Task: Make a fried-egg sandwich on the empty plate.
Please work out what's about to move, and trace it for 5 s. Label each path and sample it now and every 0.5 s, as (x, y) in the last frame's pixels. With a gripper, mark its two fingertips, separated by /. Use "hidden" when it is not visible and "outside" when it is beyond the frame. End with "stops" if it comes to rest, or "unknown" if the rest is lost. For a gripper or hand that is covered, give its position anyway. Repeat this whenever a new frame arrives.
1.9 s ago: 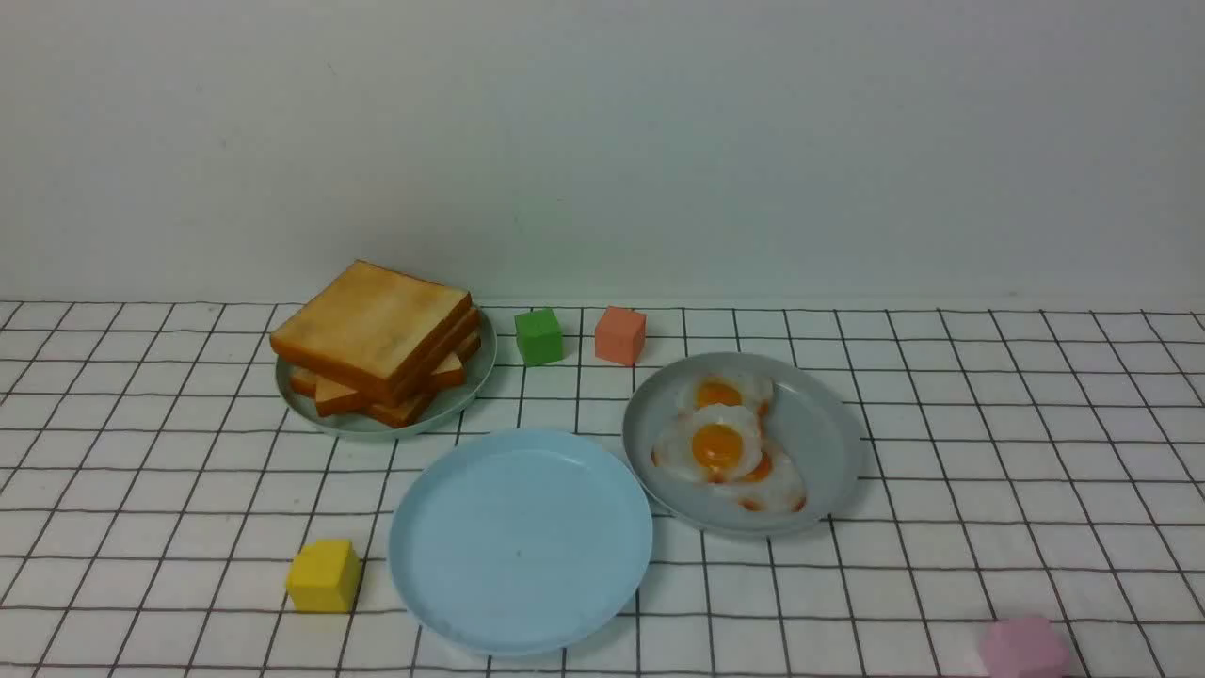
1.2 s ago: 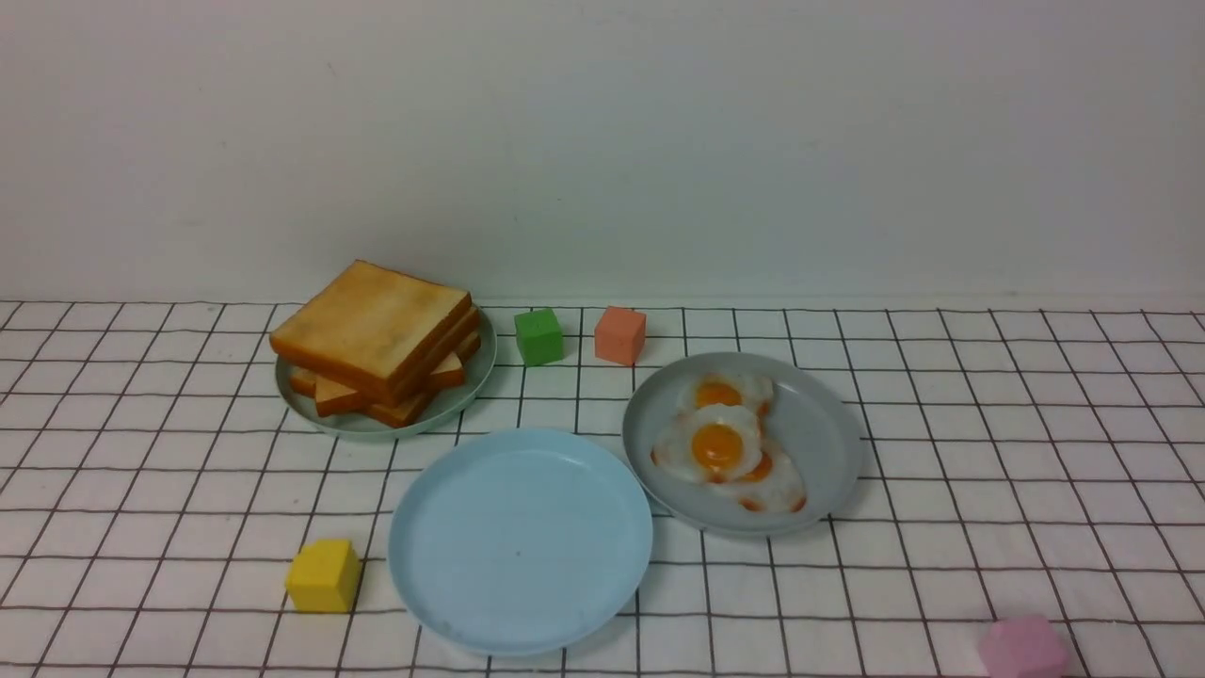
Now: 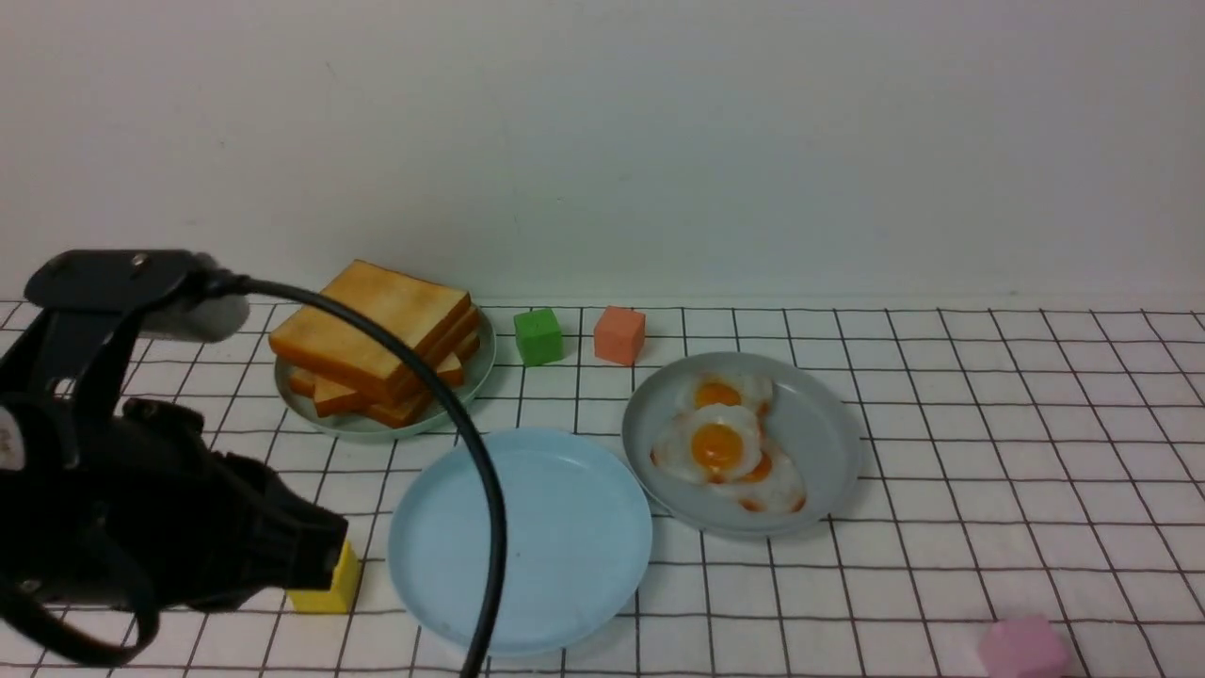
toast slice: (371, 328) (371, 328) (371, 328) (371, 328) (374, 314) (379, 291) (466, 454) (515, 533) (522, 542) stops
robot's left gripper: (324, 544)/(324, 544) (321, 451)/(321, 451) (388, 318)/(389, 318) (399, 305)/(449, 328) (423, 330)/(432, 334) (413, 270)/(419, 273) (539, 491)/(545, 496) (556, 494)/(577, 513) (548, 403)/(584, 421) (266, 476)/(266, 476) (175, 549)/(175, 549)
robot's right gripper: outside outside (1146, 557)/(1148, 555) (1138, 553)/(1140, 551) (1122, 570)/(1125, 567) (1120, 581)/(1123, 577) outside outside (1087, 508)/(1093, 503) (804, 450)/(826, 447) (747, 419)/(783, 424)

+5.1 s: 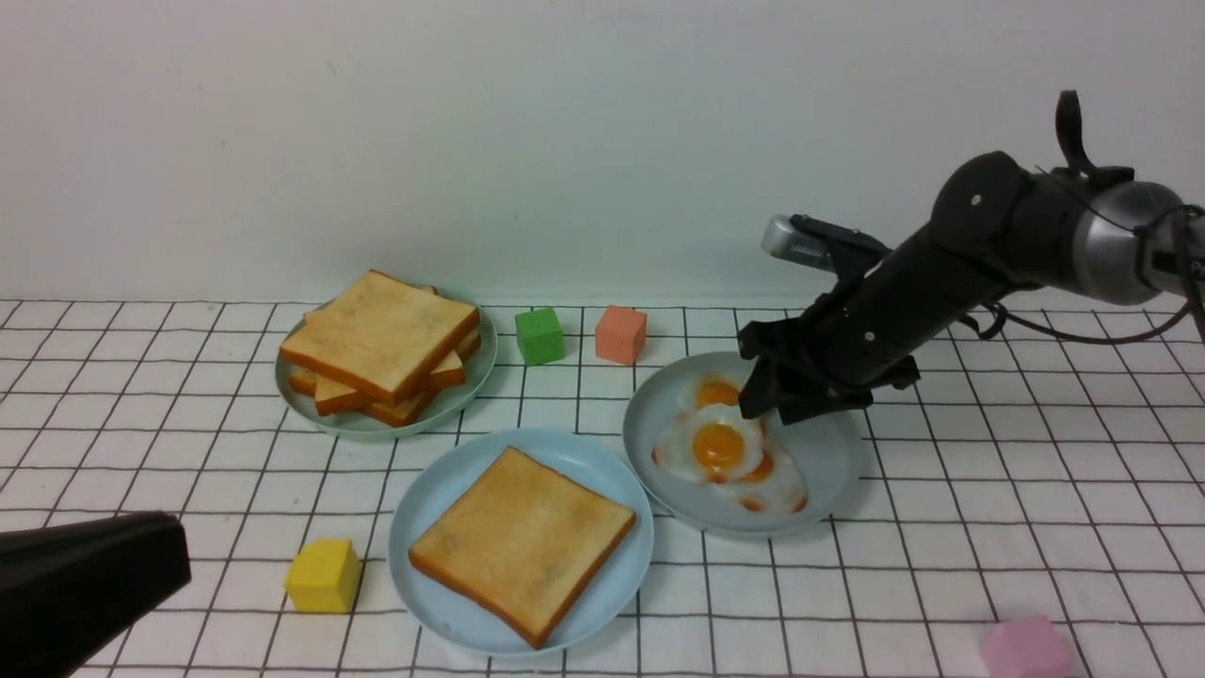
fried egg: (710, 444) (710, 444) (712, 434) (716, 408) (549, 477) (499, 510) (501, 521) (505, 530) stops
robot's left gripper: (175, 546)/(175, 546) (177, 547)/(177, 547) (177, 548)/(177, 548) (176, 560)/(176, 560) (128, 557)/(128, 557) (126, 556)/(126, 556) (131, 556)/(132, 557) (351, 490)/(351, 490) (425, 350)/(426, 351) (421, 307)/(452, 318) (414, 332)/(453, 350)
robot's right gripper: (745, 407)/(781, 412) (727, 410)/(762, 419) (731, 417)/(749, 421) (739, 378)/(748, 380) (576, 452)/(586, 453) (528, 476)/(539, 480) (579, 478)/(616, 485) (870, 379)/(877, 377) (1066, 460)/(1069, 458) (1078, 483)/(1081, 481) (1070, 469)/(1075, 467)

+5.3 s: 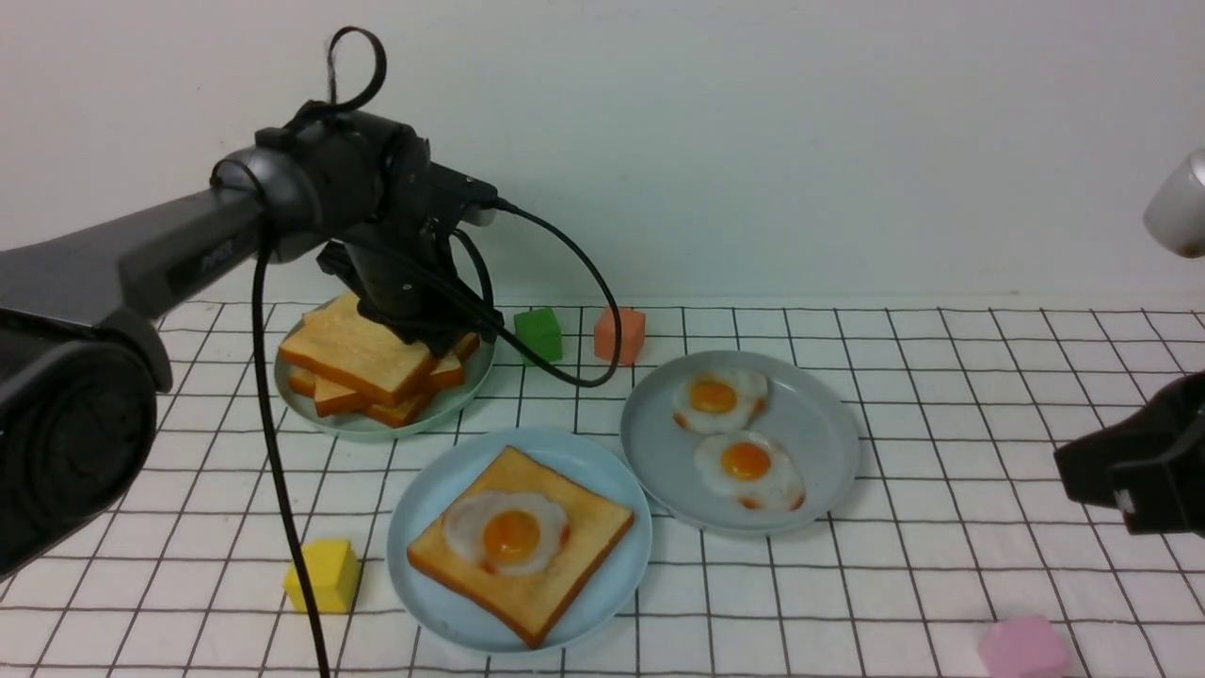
toast slice: (380, 337) (379, 331) (473, 465) (506, 509) (512, 516) stops
robot's left gripper: (418, 338)/(445, 350) (418, 291)/(421, 292) (558, 476)/(561, 478) (571, 508)/(582, 515) (561, 501)/(603, 525) (398, 408)/(398, 408) (163, 646)/(163, 646) outside stops
robot's right gripper: (1068, 470)/(1073, 468) (1156, 442)/(1162, 439) outside outside outside outside outside outside outside outside outside

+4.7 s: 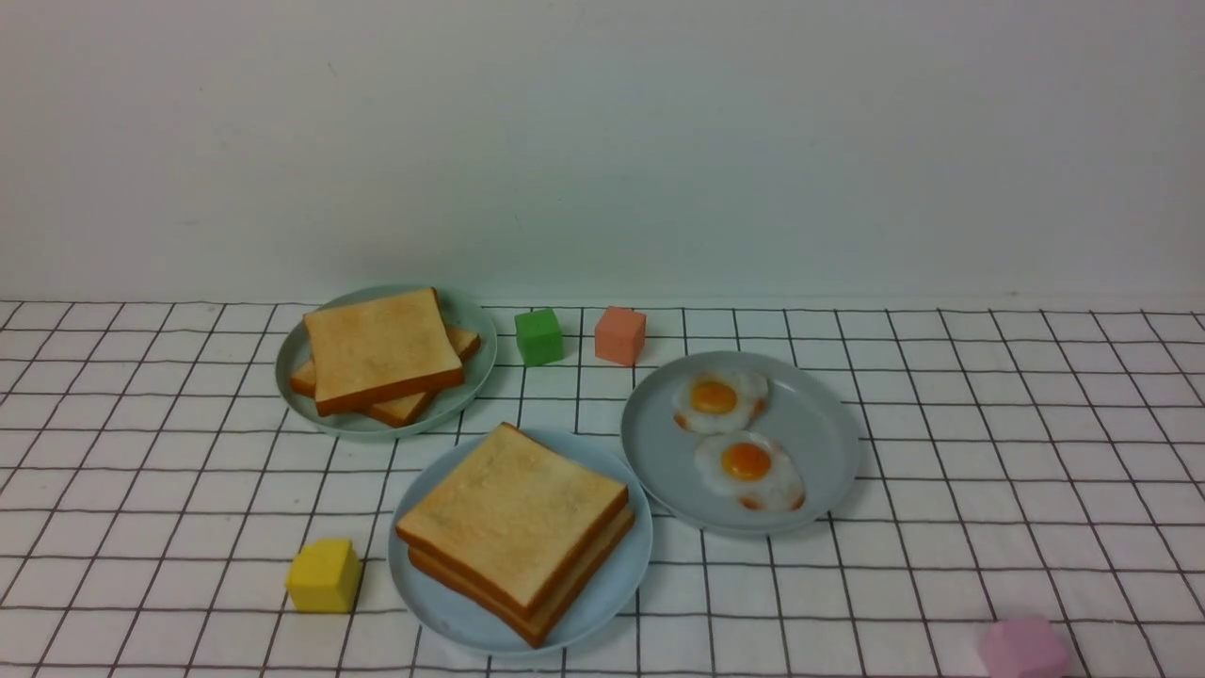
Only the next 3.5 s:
robot's left gripper: outside outside (91, 636)/(91, 636) outside stops

